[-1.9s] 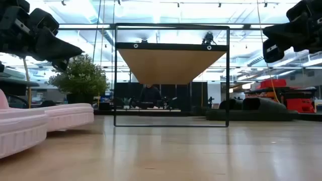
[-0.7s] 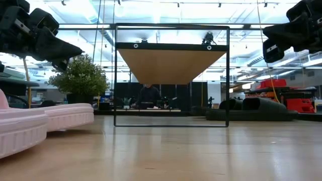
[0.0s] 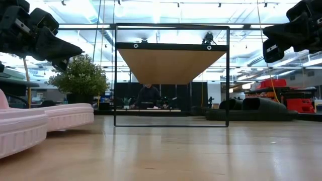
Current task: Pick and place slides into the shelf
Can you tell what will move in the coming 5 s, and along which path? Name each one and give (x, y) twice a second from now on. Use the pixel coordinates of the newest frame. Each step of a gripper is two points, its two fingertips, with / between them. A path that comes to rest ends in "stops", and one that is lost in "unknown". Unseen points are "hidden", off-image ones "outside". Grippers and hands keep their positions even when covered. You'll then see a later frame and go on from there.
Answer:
robot's left gripper: (82, 51)/(80, 50) (82, 51)/(80, 50) (81, 51)/(80, 50) (82, 51)/(80, 50) (82, 51)/(80, 50) (81, 51)/(80, 50) (82, 51)/(80, 50) (82, 51)/(80, 50) (81, 51)/(80, 50) (84, 38)/(83, 37) outside
robot's right gripper: (266, 29)/(264, 30) (266, 29)/(264, 30) (266, 29)/(264, 30) (266, 29)/(264, 30) (266, 29)/(264, 30) (266, 29)/(264, 30) (266, 29)/(264, 30) (266, 29)/(264, 30) (266, 29)/(264, 30) (259, 10)/(258, 12) (258, 1)/(257, 2)

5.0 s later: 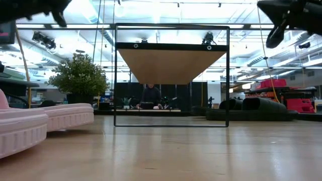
robot's right gripper: (258, 1)/(257, 2) outside outside outside outside outside (246, 19)/(246, 19) (255, 33)/(255, 34) (278, 57)/(279, 58) (284, 74)/(288, 76) (276, 87)/(294, 91)

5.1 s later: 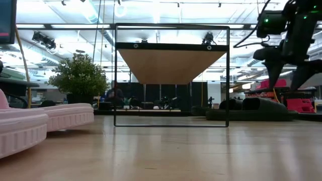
robot's left gripper: outside outside (111, 1)/outside (69, 9)/(73, 1) (21, 23)/(26, 15) outside outside outside outside outside outside
robot's right gripper: (272, 88)/(292, 93) (264, 89)/(283, 95) (263, 91)/(281, 98) (263, 91)/(280, 98) (262, 88)/(277, 95) (253, 69)/(265, 81) (253, 69)/(264, 81) (253, 68)/(264, 80) (252, 64)/(263, 78) (253, 64)/(264, 78) (255, 62)/(266, 76)

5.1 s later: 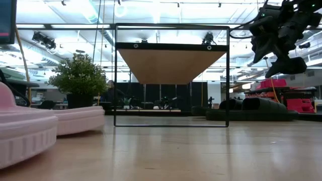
pink slide sandal: (47, 117) (50, 117) (55, 111) (59, 89) (58, 49) hidden (113, 13) (124, 26) (135, 40) (142, 53) (143, 60)
robot's left gripper: outside outside outside outside outside outside outside (115, 21)/(115, 21) (133, 38)/(134, 38) (133, 46)/(133, 46) (132, 52)/(132, 52)
robot's right gripper: (255, 61)/(266, 76) (254, 61)/(265, 76) (248, 58)/(259, 73) (246, 58)/(257, 73) (245, 58)/(255, 73) (244, 60)/(255, 74) (239, 56)/(249, 71) (237, 47)/(244, 64) (235, 26)/(237, 43) (232, 11)/(231, 14) (229, 11)/(229, 12)

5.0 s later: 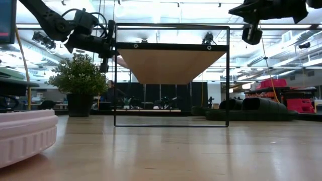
pink slide sandal: (143, 60) (144, 62) (145, 64) (145, 65) (145, 66) (146, 66) (146, 65) (146, 64) (146, 65) (147, 67) (147, 69)
robot's left gripper: (132, 52)/(132, 52) (135, 57)/(135, 57) (133, 59)/(133, 58) (133, 60)/(133, 59) (133, 61)/(133, 60) (133, 60)/(133, 59) (135, 59)/(135, 58) (135, 57)/(135, 57) (135, 59)/(135, 59) (133, 64)/(134, 63) (133, 64)/(134, 62)

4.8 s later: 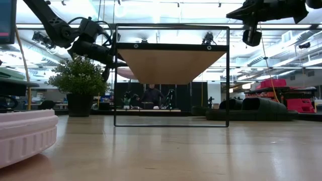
robot's left gripper: (133, 65)/(133, 64) (134, 63)/(134, 60) (134, 62)/(134, 60) (133, 66)/(135, 57) (133, 66)/(136, 56) (133, 64)/(135, 53) (131, 62)/(133, 51) (131, 62)/(133, 50) (130, 62)/(132, 49) (129, 64)/(131, 54) (129, 66)/(131, 55)

